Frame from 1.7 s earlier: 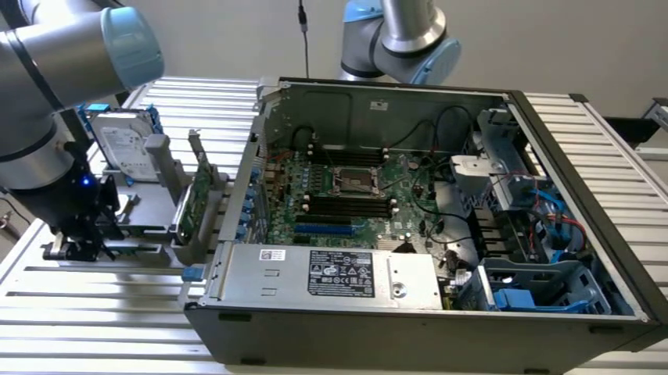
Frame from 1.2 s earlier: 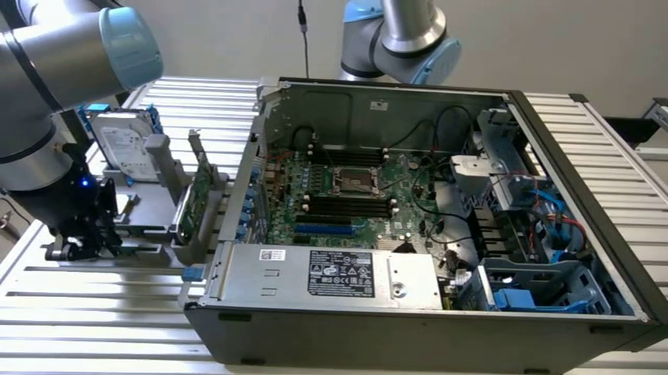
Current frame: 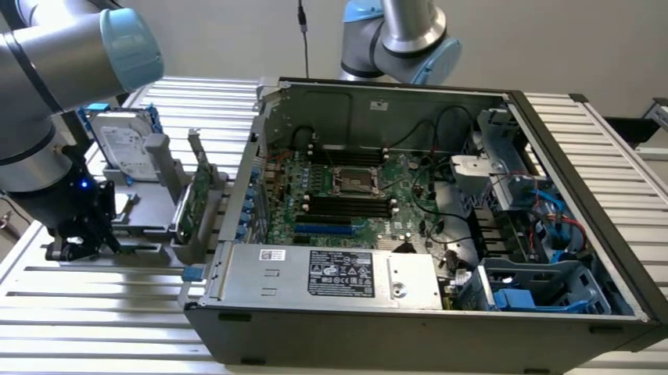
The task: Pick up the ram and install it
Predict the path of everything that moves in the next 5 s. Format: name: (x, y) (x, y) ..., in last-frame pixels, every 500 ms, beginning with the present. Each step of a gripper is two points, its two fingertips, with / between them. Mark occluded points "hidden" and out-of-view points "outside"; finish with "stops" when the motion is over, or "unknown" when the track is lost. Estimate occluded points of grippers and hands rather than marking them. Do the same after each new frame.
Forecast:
green RAM stick: (112, 250) (110, 250) (109, 250) (107, 249) (105, 244) (102, 240) (99, 235) (92, 225) (93, 215) (99, 204) (106, 193)
gripper: (111, 249)/(109, 251) (109, 249)/(108, 251) (107, 248)/(106, 250) (107, 247)/(105, 250) (105, 245)/(104, 248) (102, 241)/(100, 243) (95, 233)/(94, 235) (89, 224)/(88, 226) (88, 213)/(86, 216) (94, 203)/(93, 206) (102, 193)/(101, 195)

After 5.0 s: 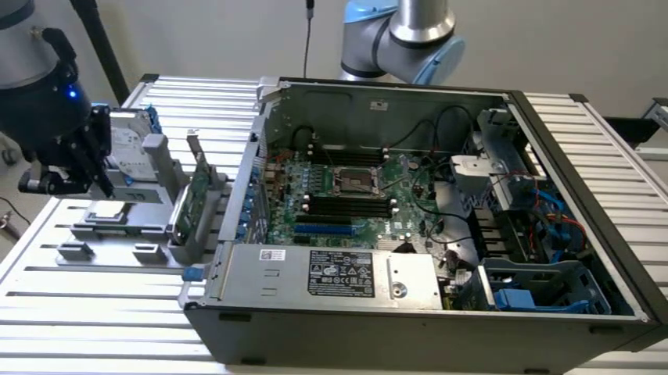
green RAM stick: (106, 193) (115, 182) (124, 172) (135, 159) (149, 148) (169, 141) (188, 135) (209, 132) (230, 132) (252, 133) (271, 135)
gripper: (102, 193)/(101, 195) (112, 182)/(111, 185) (122, 171)/(121, 174) (133, 159)/(132, 162) (148, 144)/(147, 147) (166, 135)/(165, 138) (187, 132)/(186, 135) (208, 131)/(207, 134) (229, 132)/(228, 134) (249, 132)/(249, 135) (270, 134)/(269, 136)

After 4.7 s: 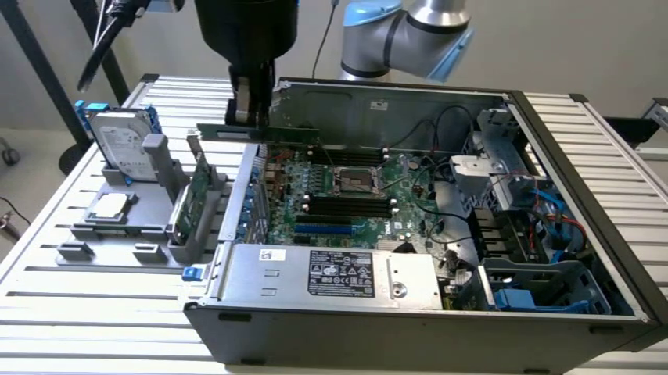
green RAM stick: (259, 133) (280, 135) (299, 135) (313, 132) (322, 125) (331, 119) (338, 115) (342, 115) (346, 115) (350, 115) (354, 116)
gripper: (257, 133)/(257, 135) (278, 134)/(277, 137) (298, 135)/(298, 138) (313, 131)/(313, 133) (322, 124)/(322, 126) (330, 117)/(330, 120) (336, 111)/(336, 113) (343, 106)/(342, 108) (348, 106)/(348, 108) (350, 111)/(350, 113) (351, 115)/(351, 117)

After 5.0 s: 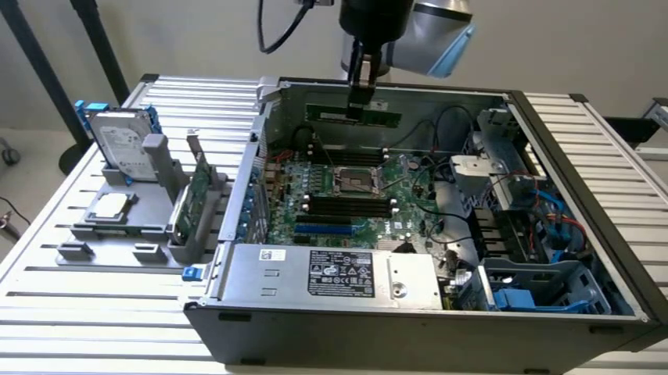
green RAM stick: (354, 116) (357, 119) (361, 123) (361, 127) (360, 130) (360, 130) (360, 130) (360, 130) (359, 134) (358, 140) (356, 145)
gripper: (351, 115)/(351, 117) (352, 118)/(352, 120) (358, 121)/(357, 123) (359, 125)/(359, 127) (358, 129)/(358, 131) (357, 129)/(357, 131) (357, 129)/(357, 131) (357, 129)/(357, 131) (356, 134)/(356, 135) (356, 139)/(355, 141) (354, 144)/(354, 146)

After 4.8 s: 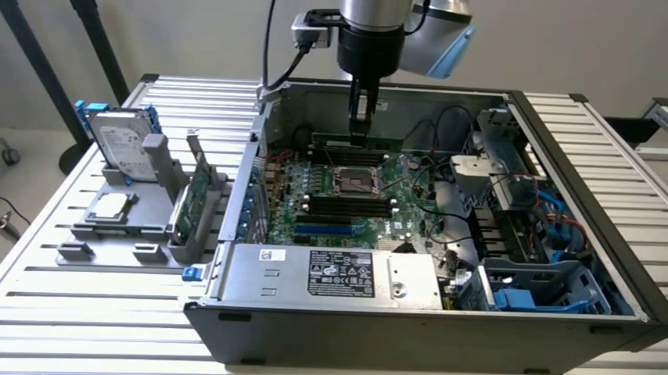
green RAM stick: (357, 143) (356, 149) (355, 156) (354, 163) (353, 170) (352, 176) (352, 181) (351, 185) (350, 188) (350, 192) (350, 194)
gripper: (355, 142)/(355, 144) (353, 148)/(353, 150) (352, 156)/(352, 158) (351, 163)/(351, 165) (351, 170)/(351, 172) (350, 175)/(350, 177) (349, 179)/(349, 181) (348, 183)/(348, 185) (348, 186)/(348, 188) stops

